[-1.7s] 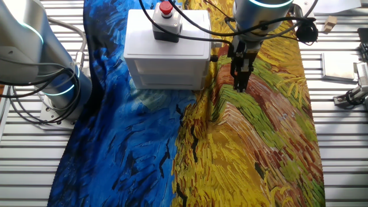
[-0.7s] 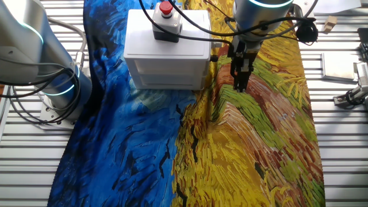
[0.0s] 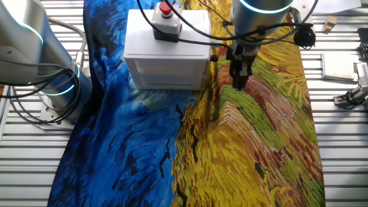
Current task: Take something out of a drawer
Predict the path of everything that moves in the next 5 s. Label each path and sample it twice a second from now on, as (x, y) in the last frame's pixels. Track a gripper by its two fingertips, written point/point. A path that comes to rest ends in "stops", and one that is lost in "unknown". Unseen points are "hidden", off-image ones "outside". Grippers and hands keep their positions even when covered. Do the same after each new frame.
gripper: (233, 63)/(235, 86) (234, 72)/(235, 79) (234, 76)/(234, 76) (234, 76)/(234, 76) (234, 76)/(234, 76) (234, 76)/(234, 76) (234, 76)/(234, 76) (234, 76)/(234, 76) (230, 62)/(230, 62) (231, 50)/(231, 50) (232, 43)/(232, 43)

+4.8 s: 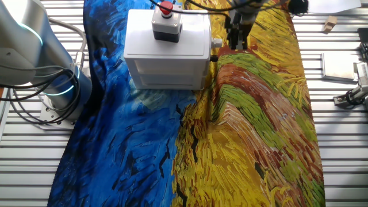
white plastic drawer with white knob: (171, 44) (171, 44) (171, 44) (171, 44) (171, 44) (171, 44) (171, 44) (171, 44) (174, 44) (180, 44) (185, 44)
gripper: (231, 48)/(231, 48) (232, 43)/(232, 43) (232, 43)/(232, 43) (230, 40)/(231, 45) (227, 34)/(227, 51) (222, 39)/(221, 50) (221, 40)/(221, 50) (220, 41)/(220, 49) (222, 42)/(222, 48) (227, 43)/(227, 49) (234, 43)/(234, 49)

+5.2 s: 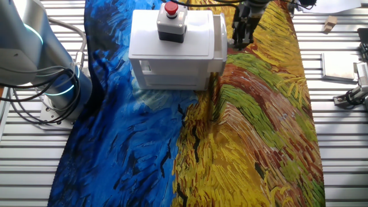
white plastic drawer with white knob: (186, 44) (189, 45) (191, 45) (195, 45) (200, 45) (206, 45) (212, 45) stops
wooden block: hidden hidden hidden hidden (213, 44) (216, 44) (220, 44) stops
gripper: (235, 43)/(236, 49) (238, 43)/(239, 50) (241, 44)/(241, 51) (245, 44)/(245, 51) (249, 44)/(250, 50) (255, 43)/(256, 50) (260, 43)/(261, 50) stops

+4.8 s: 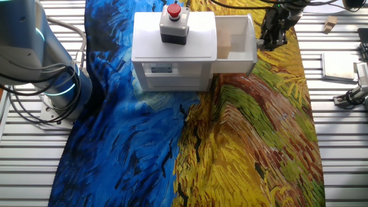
gripper: (261, 43)/(263, 50) (261, 43)/(263, 50) (261, 43)/(263, 50) (261, 43)/(263, 50) (262, 37)/(264, 47) (262, 26)/(267, 50) (251, 17)/(258, 47) (235, 22)/(242, 52) (228, 24)/(234, 53) (229, 34)/(234, 56) (230, 34)/(234, 56)

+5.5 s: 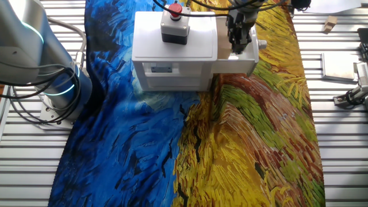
gripper: (230, 35)/(234, 53) (231, 42)/(232, 45) (231, 41)/(231, 41) (231, 38)/(232, 40) (236, 33)/(239, 43) (235, 24)/(244, 49) (235, 24)/(244, 49) (235, 24)/(244, 49) (235, 24)/(244, 49) (235, 24)/(244, 49) (225, 31)/(228, 50)

